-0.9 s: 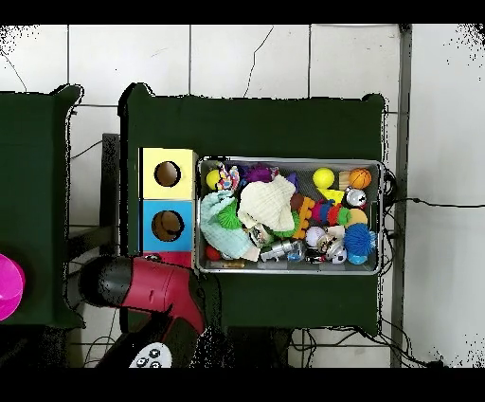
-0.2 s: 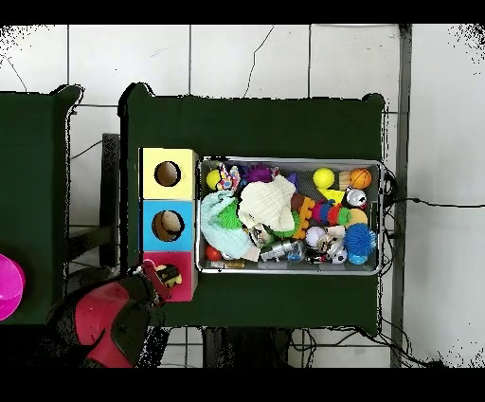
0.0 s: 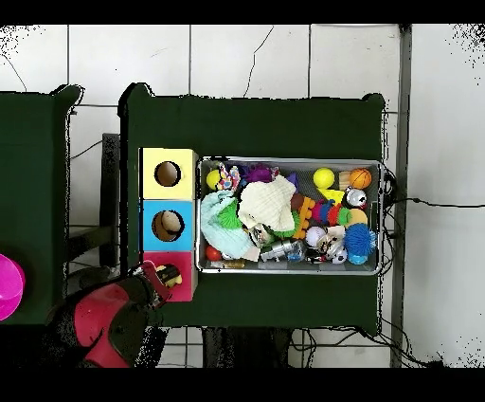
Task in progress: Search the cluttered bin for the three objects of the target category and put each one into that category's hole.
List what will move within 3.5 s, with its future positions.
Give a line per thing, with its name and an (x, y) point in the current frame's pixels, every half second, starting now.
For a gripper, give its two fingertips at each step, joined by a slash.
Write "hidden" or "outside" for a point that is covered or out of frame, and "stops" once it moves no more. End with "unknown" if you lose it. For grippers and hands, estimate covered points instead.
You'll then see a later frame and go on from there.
robot gripper: (174, 268)/(180, 275) (173, 267)/(178, 275) (164, 272)/(174, 278) (162, 276)/(173, 282) (166, 274)/(173, 283) (174, 261)/(190, 275) (209, 243)/(228, 260) (230, 233)/(251, 250)

